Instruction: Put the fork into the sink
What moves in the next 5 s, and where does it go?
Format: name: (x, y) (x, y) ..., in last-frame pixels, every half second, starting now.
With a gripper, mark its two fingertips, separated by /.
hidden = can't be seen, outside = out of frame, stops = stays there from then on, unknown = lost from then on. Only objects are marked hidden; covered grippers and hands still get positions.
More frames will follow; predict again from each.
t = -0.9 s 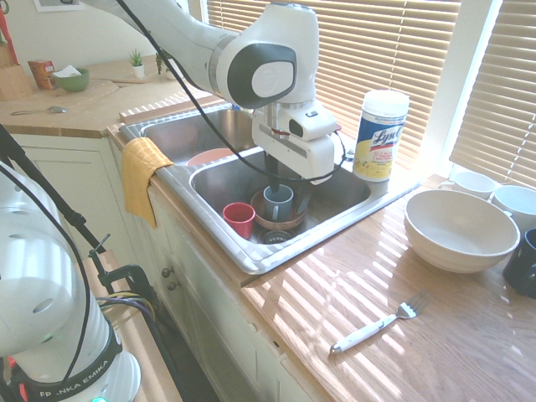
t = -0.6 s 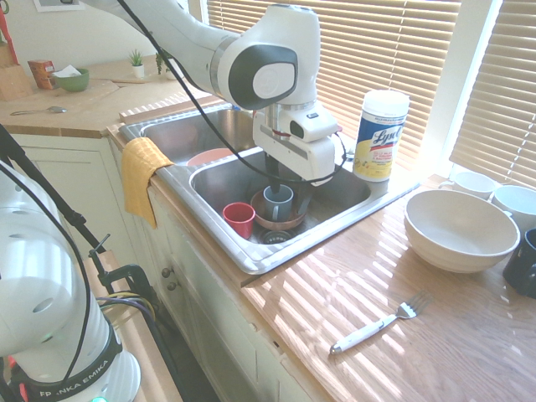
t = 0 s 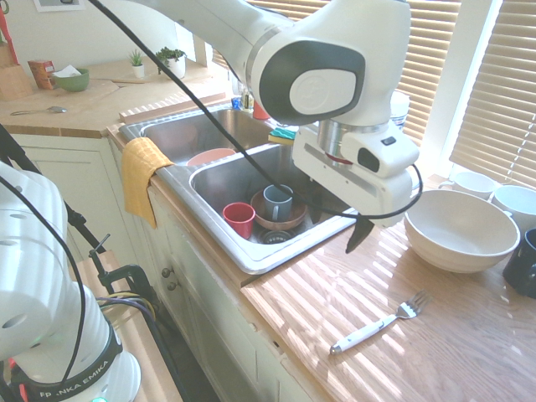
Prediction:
fork with white handle: (381, 324) (381, 324) (381, 324) (381, 324) (381, 324) (382, 326) (385, 298) (330, 202) (297, 178) (289, 197) (283, 212)
gripper: (358, 258)/(324, 229) (393, 317)/(354, 280) (391, 340)/(354, 302) (383, 346)/(349, 307) (379, 343)/(356, 316) (373, 340)/(363, 328) (376, 321)/(375, 319) (320, 176)/(319, 175) (291, 171)/(289, 171) (284, 212)/(283, 211) (275, 237)/(274, 237)

